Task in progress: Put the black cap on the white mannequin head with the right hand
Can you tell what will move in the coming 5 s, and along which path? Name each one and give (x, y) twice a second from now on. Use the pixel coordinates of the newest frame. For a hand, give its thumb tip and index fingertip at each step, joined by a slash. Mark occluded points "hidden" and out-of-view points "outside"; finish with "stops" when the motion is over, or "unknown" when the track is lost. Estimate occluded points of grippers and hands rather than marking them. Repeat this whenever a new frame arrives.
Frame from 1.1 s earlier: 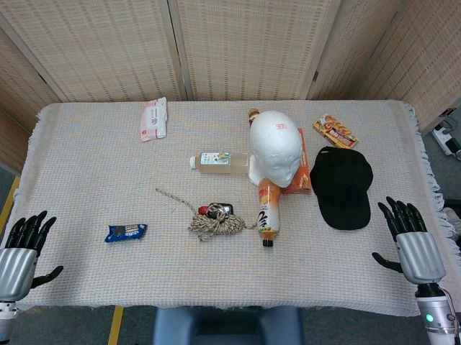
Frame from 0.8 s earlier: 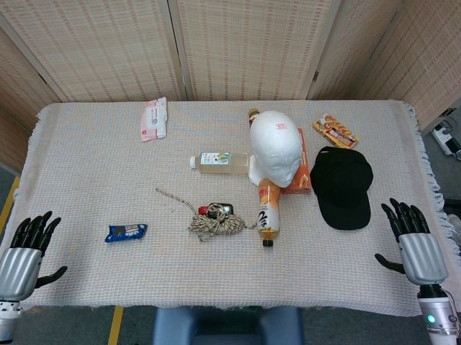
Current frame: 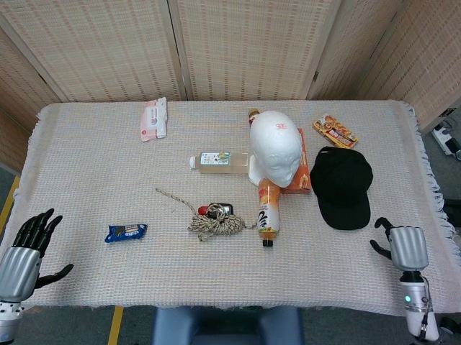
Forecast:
black baseball cap: (342, 185) (342, 185) (342, 185) (342, 185) (341, 183) (349, 172) (360, 164) (379, 153) (349, 121) (291, 118) (277, 134)
left robot hand: (72, 265)/(61, 216) (71, 265)/(59, 216) (71, 266)/(59, 216) (66, 264)/(53, 215) (61, 260)/(45, 211) (57, 259)/(38, 210) (56, 260)/(37, 211) (56, 260)/(37, 211) (55, 259)/(35, 210) (58, 258)/(39, 210) (60, 259)/(42, 210)
right robot hand: (371, 241)/(376, 226) (356, 237)/(368, 221) (352, 234)/(364, 216) (347, 229)/(359, 209) (344, 224)/(354, 203) (358, 211)/(370, 192) (372, 199)/(380, 186) (385, 181)/(395, 166) (350, 150)/(362, 131) (291, 147)/(295, 135) (282, 169)/(282, 156)

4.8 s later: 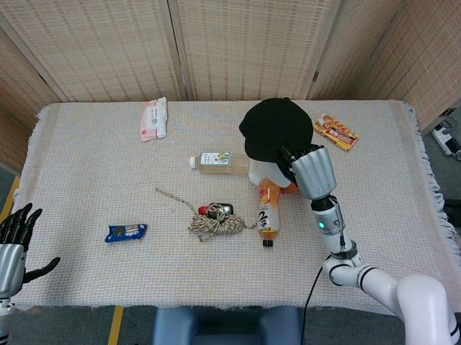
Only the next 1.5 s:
black baseball cap: (277, 130) (279, 141) (280, 148) (281, 151)
left robot hand: (59, 258)/(41, 210) (61, 259)/(44, 211) (60, 260)/(42, 211) (62, 266)/(49, 216)
right robot hand: (279, 161)/(282, 149) (286, 181)/(284, 167) (316, 197)/(320, 163) (370, 231)/(382, 184)

